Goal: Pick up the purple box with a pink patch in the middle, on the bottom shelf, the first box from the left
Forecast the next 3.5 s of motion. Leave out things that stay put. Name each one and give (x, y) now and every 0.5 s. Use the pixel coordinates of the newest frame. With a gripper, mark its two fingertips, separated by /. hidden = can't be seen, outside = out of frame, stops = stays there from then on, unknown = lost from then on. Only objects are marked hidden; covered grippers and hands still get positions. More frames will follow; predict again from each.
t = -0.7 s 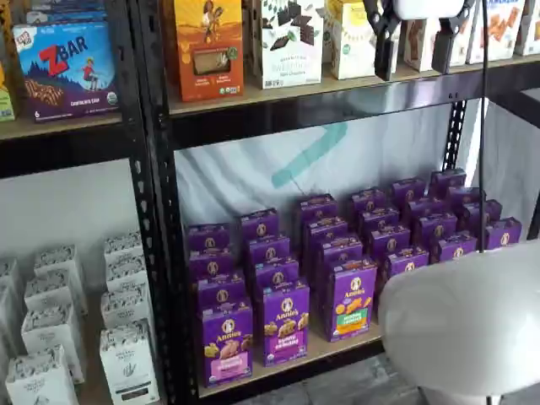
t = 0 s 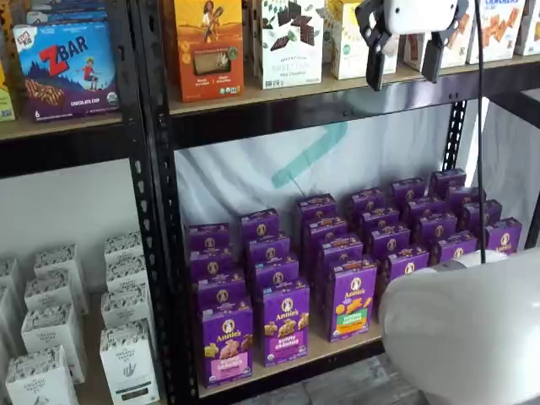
white gripper with black fingers: (375, 89)/(431, 82) (367, 127)/(421, 119) (359, 165)/(411, 156) (343, 211)/(392, 203) (327, 258)/(373, 250) (311, 292)/(354, 284) (295, 307)/(335, 299) (278, 310)/(316, 302)

